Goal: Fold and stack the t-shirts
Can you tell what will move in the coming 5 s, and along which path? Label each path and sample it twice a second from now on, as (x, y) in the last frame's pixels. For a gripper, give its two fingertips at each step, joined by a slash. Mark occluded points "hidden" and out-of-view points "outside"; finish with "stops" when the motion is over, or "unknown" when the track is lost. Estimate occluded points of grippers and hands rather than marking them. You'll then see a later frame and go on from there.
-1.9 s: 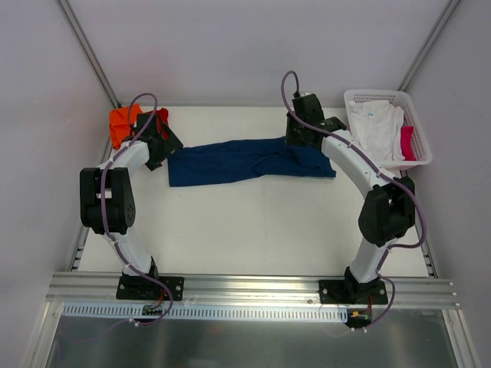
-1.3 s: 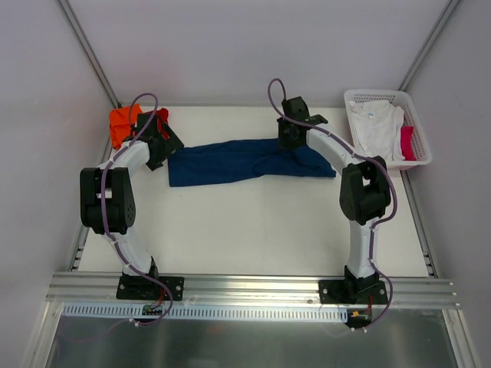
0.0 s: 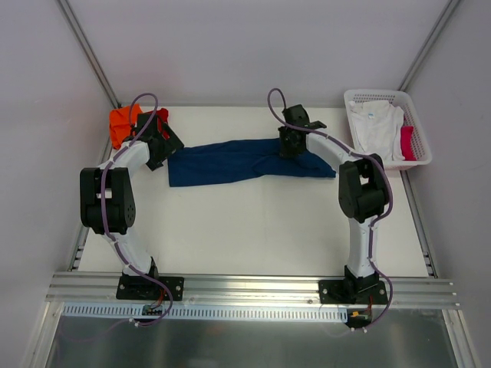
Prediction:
robot's left gripper: (163, 164)/(181, 148) (168, 163)/(187, 148) (174, 167)/(195, 155) stops
robot's right gripper: (282, 156)/(285, 156) (277, 155)/(280, 155) (277, 155)/(280, 155) (276, 152)/(279, 152) (276, 148)/(280, 147) (283, 147)/(286, 147) (288, 156)/(290, 155) (284, 158)/(288, 158) (286, 152)/(293, 151) (290, 153)/(292, 153) (291, 155)/(291, 155)

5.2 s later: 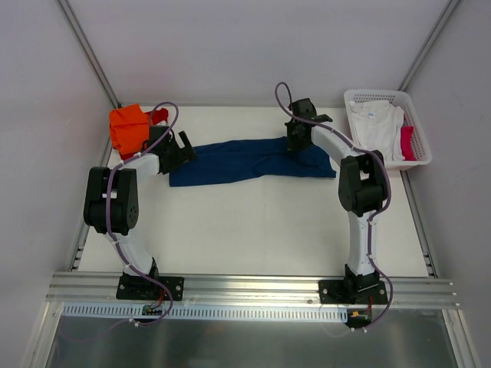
navy blue t-shirt: (251, 160) (251, 160) (251, 160) (251, 160) (251, 160) (251, 161) (251, 162) (252, 161) (255, 160) (260, 166) (262, 180)
robot's left gripper: (177, 166)/(197, 155) (177, 166)/(197, 155) (177, 166)/(197, 155) (177, 166)/(197, 155) (180, 165)/(200, 154) (180, 165)/(201, 155) (184, 176)/(205, 167) (194, 189)/(217, 184) (208, 199)/(232, 196) (234, 216)/(259, 220) (256, 244)/(280, 255)
robot's right gripper: (290, 152)/(290, 152) (286, 146)/(286, 146) (278, 152)/(283, 152) (288, 147)/(294, 147) (292, 158)/(297, 159) (287, 166)/(293, 167) (287, 160)/(293, 162) (284, 154)/(291, 156) (278, 146)/(287, 147) (272, 138)/(281, 141) (268, 133)/(276, 137)

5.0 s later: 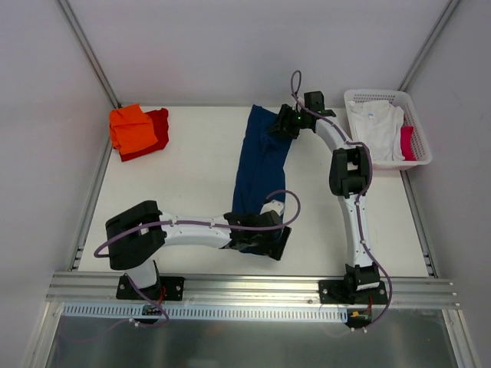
navy blue t-shirt: (262, 180) (263, 193) stops
robot's left gripper: (256, 244)/(280, 255) (267, 260)/(292, 274) (259, 252)/(284, 266) (240, 207)/(268, 216) (203, 224)/(229, 226) (215, 236)/(239, 236) (228, 237)/(249, 235) (241, 250)/(261, 248) (234, 262)/(252, 258) (240, 260)/(258, 256) (241, 264)/(258, 260)
robot's right gripper: (268, 133)/(276, 137) (265, 132)/(273, 136) (266, 132)/(273, 136) (283, 131)/(294, 133) (299, 186)/(312, 188) (294, 224)/(307, 225) (286, 248)/(299, 246) (283, 258)/(297, 256) (283, 261)/(296, 260) (284, 261)/(296, 260) (281, 265)/(292, 264)

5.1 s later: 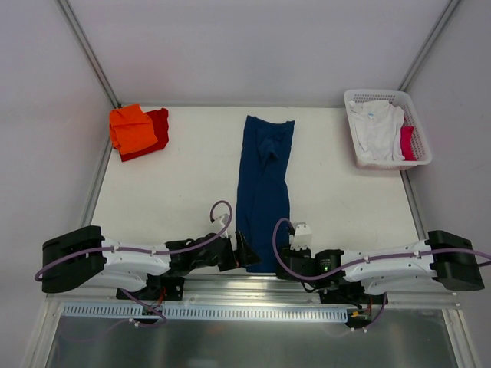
navy blue t-shirt: (263, 194) (263, 194) (263, 194) (263, 194) (263, 192) (264, 186) (266, 175) (266, 169) (264, 167) (264, 164) (264, 162)
robot's left gripper: (241, 264)/(258, 261) (243, 268)/(253, 266) (242, 267)/(253, 264) (246, 266)/(247, 266) (247, 264)/(248, 264) (241, 244)/(242, 244) (248, 220)/(249, 220) (249, 196)/(250, 196) (247, 186)/(248, 186) (247, 174)/(248, 174) (250, 169)/(251, 169)
robot's right gripper: (281, 266)/(291, 264) (284, 267)/(286, 267) (283, 267)/(285, 266) (284, 267)/(284, 267) (284, 261)/(284, 261) (286, 246)/(286, 246) (294, 225)/(294, 225) (295, 202)/(295, 202) (291, 187)/(291, 187) (289, 173)/(289, 173) (291, 170)/(291, 170)

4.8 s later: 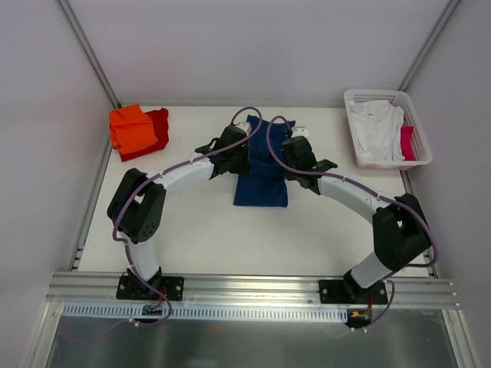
robot's left gripper: (248, 169)/(249, 169) (250, 169)/(251, 170) (232, 169)/(255, 171) (221, 175)/(245, 175) (220, 190)/(243, 189) (217, 190)/(241, 187) (210, 193)/(234, 190) (209, 195)/(233, 192) (209, 195)/(233, 193) (210, 196)/(233, 193) (213, 197)/(236, 194)
robot's right gripper: (290, 170)/(290, 170) (289, 170)/(290, 170) (284, 168)/(297, 168) (284, 162)/(284, 162) (275, 178)/(275, 178) (267, 182)/(267, 182) (265, 177)/(265, 177) (273, 161)/(273, 161) (286, 147)/(286, 147) (298, 153)/(299, 153) (295, 176)/(307, 176)

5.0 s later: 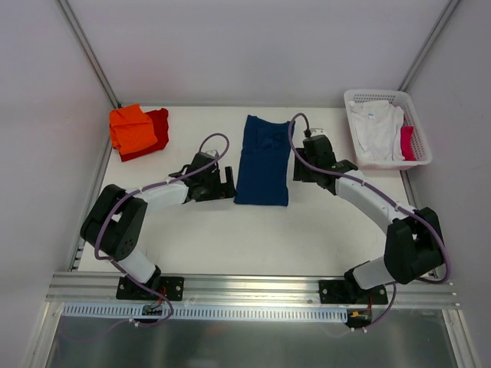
navy blue t-shirt: (264, 162) (264, 162) (264, 162) (264, 162) (264, 162) (264, 162) (265, 164) (265, 172) (267, 186) (271, 182) (273, 175)
robot's left gripper: (213, 197)/(236, 195) (219, 197)/(241, 194) (225, 197)/(246, 193) (227, 197)/(246, 193) (229, 196)/(247, 193) (234, 198)/(244, 195) (239, 201)/(240, 201) (241, 210)/(242, 210) (242, 222)/(242, 222) (244, 204)/(244, 204) (249, 181)/(250, 181)
robot's right gripper: (296, 174)/(308, 174) (286, 199)/(299, 199) (280, 208)/(292, 208) (282, 205)/(293, 207) (280, 201)/(290, 203) (280, 198)/(286, 199) (283, 200)/(283, 200) (285, 208)/(285, 208) (290, 220)/(290, 220) (296, 208)/(296, 208) (298, 186)/(298, 186)

